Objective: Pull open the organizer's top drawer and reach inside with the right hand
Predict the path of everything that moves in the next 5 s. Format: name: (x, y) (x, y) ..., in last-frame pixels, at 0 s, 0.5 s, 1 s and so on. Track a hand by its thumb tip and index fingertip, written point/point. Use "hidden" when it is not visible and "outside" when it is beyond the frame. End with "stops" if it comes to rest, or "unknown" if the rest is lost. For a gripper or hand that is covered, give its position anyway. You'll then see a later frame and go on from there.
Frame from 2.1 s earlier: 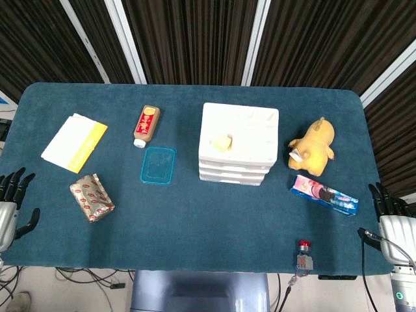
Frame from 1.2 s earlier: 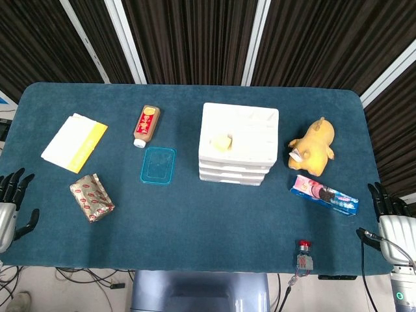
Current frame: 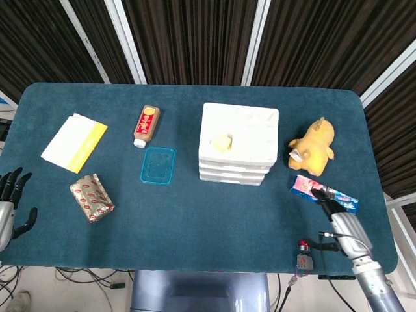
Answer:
right robot hand: (304, 241)/(313, 190) (265, 231)/(267, 186) (248, 213)/(247, 177) (238, 204)/(235, 172) (229, 200)/(227, 168) (226, 198)/(223, 168) (225, 197)/(220, 168) (226, 196)/(222, 168) (228, 195)/(225, 168) stops

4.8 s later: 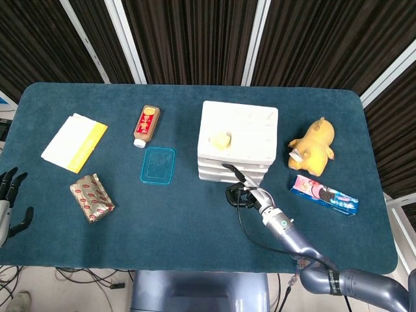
clear plastic drawer: (237, 143) (236, 144) (236, 144) (235, 147) (235, 151) (235, 153) stops
right robot hand: (227, 192)/(223, 164) (227, 193)/(222, 166) (226, 193)/(222, 166) (226, 196)/(221, 170) (227, 199)/(221, 174) (228, 203)/(221, 177) (231, 206)/(223, 180) (237, 217)/(228, 189) (250, 211)/(241, 181) (251, 201)/(243, 170) (246, 201)/(238, 171)

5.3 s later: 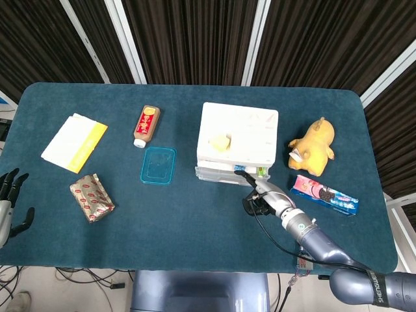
clear plastic drawer: (235, 154) (234, 160) (234, 164) (234, 167) (234, 171) (234, 174) (234, 178) (234, 180) stops
small copper bell: hidden (233, 164) (233, 166) (233, 168) (233, 170) (233, 174) (233, 176) (234, 178) stops
right robot hand: (244, 201)/(235, 172) (241, 203)/(231, 179) (243, 205)/(231, 183) (246, 207)/(233, 186) (248, 209)/(235, 188) (250, 212)/(235, 192) (251, 213)/(236, 195) (252, 215)/(237, 197) (253, 216)/(238, 199) (252, 216)/(238, 196) (253, 206)/(240, 181)

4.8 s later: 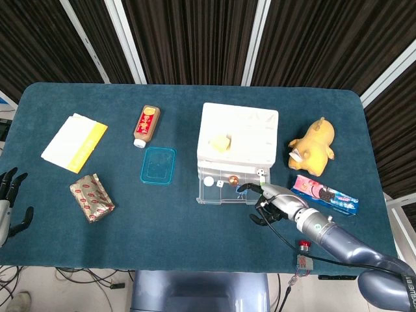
right robot hand: (251, 216)/(238, 190) (257, 193)/(242, 166) (249, 191)/(232, 162) (239, 196)/(222, 168) (234, 193)/(215, 175) (233, 190)/(215, 175) (230, 191)/(213, 183) (229, 189)/(215, 181) (229, 185)/(216, 177) stops

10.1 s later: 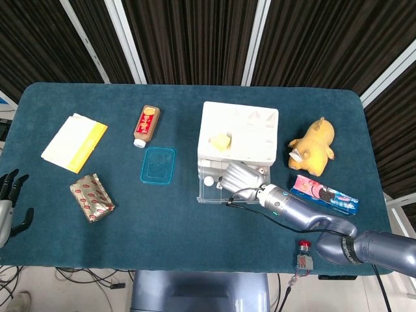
right robot hand: (227, 184)/(220, 180) (227, 184)/(220, 180) (227, 184)/(219, 180) (229, 181)/(222, 177) (235, 174)/(228, 169) (268, 160)/(262, 155) (300, 171)/(293, 166) (287, 192)/(281, 187) (276, 200)/(271, 195) (275, 200)/(269, 196) (273, 200)/(268, 196)

